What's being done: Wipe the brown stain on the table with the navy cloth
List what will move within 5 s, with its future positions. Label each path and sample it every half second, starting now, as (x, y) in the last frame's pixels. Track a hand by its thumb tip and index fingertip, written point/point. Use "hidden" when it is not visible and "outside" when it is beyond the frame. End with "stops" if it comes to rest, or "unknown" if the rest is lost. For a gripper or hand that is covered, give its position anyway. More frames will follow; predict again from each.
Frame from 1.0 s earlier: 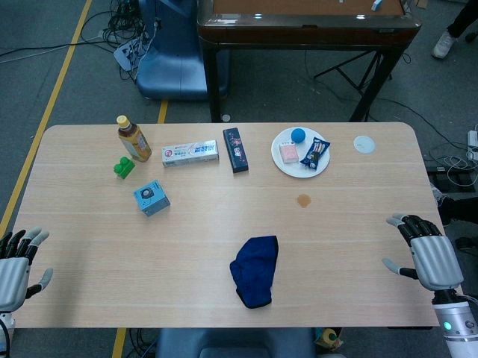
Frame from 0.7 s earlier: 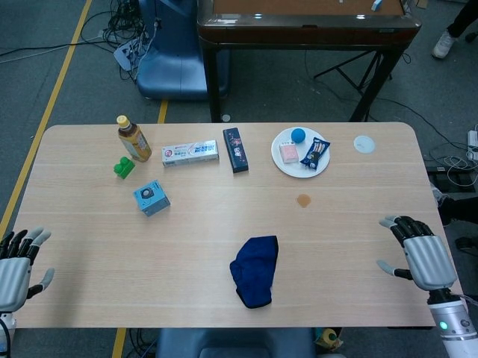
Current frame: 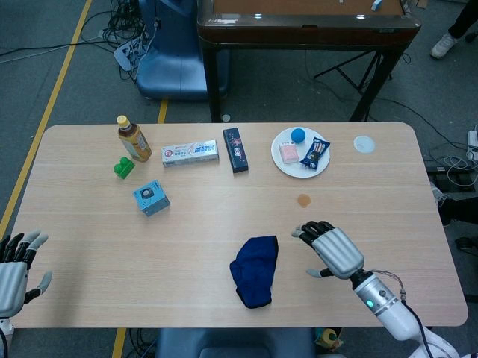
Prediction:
navy cloth: (255, 270) (255, 270) (255, 270) (254, 264) (268, 232) (294, 197) (303, 198) (295, 203) (282, 208) (301, 202) (309, 199)
left robot hand: (50, 273)/(47, 236) (50, 274)/(46, 238) (46, 277)/(42, 240) (43, 278)/(39, 242) (43, 279)/(40, 244) (46, 280)/(43, 244) (49, 281)/(46, 247) stops
right robot hand: (307, 271)/(292, 234) (273, 277)/(255, 244) (255, 284)/(234, 254) (251, 264)/(241, 248) (268, 227)/(263, 216) (295, 192)/(292, 180) (305, 190)/(302, 180) (294, 200)/(289, 189) (286, 203)/(282, 192) (311, 195)/(308, 184) (308, 195)/(305, 185)

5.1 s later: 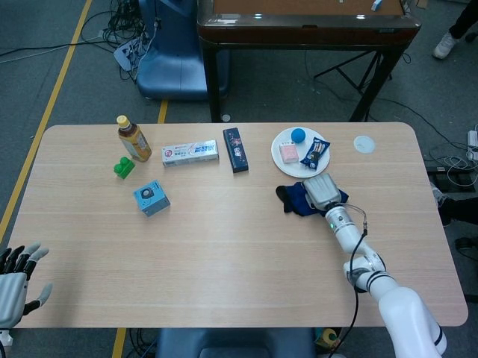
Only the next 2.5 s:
navy cloth: (309, 199) (274, 212) (245, 223) (239, 222) (243, 226) (243, 226)
left robot hand: (51, 284)/(48, 250) (50, 285)/(48, 251) (51, 285)/(49, 250) (52, 283)/(51, 249) (53, 281)/(51, 246) (59, 273)/(58, 238)
right robot hand: (306, 195)/(303, 185) (269, 211)/(264, 200) (245, 220)/(239, 208) (249, 217)/(240, 199) (273, 222)/(252, 183) (345, 222)/(341, 176)

